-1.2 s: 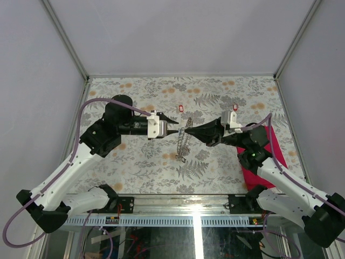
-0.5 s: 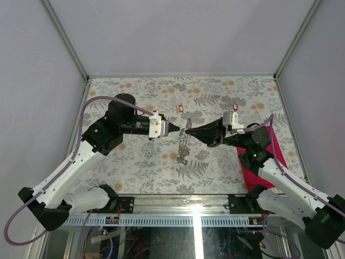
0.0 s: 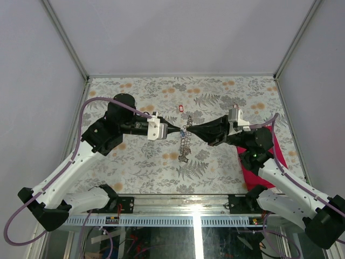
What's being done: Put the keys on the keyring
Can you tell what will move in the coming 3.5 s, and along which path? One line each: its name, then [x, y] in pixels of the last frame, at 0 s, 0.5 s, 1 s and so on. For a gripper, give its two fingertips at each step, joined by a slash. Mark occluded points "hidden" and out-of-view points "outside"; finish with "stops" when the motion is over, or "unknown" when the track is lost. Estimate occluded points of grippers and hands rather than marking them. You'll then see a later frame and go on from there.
large metal keyring with tagged keys: [186, 138] [185, 137] [191, 132] [197, 140] [189, 147] [185, 147] stops
key with blue tag: [183, 133] [183, 131] [190, 127] hidden hidden hidden [169, 142] [169, 142]
robot's left gripper: [181, 129]/[181, 129] [179, 128]/[179, 129] [174, 107]/[180, 119] [156, 95]/[171, 102] [143, 98]/[160, 100] [136, 101]/[154, 98] [125, 101]/[143, 96] [109, 106]/[129, 101]
robot's right gripper: [188, 127]/[188, 127] [188, 124]/[188, 124] [194, 123]/[194, 123] [198, 130]/[198, 130] [187, 137]/[187, 137] [175, 133]/[178, 132] [187, 119]/[199, 118] [225, 102]/[245, 100]

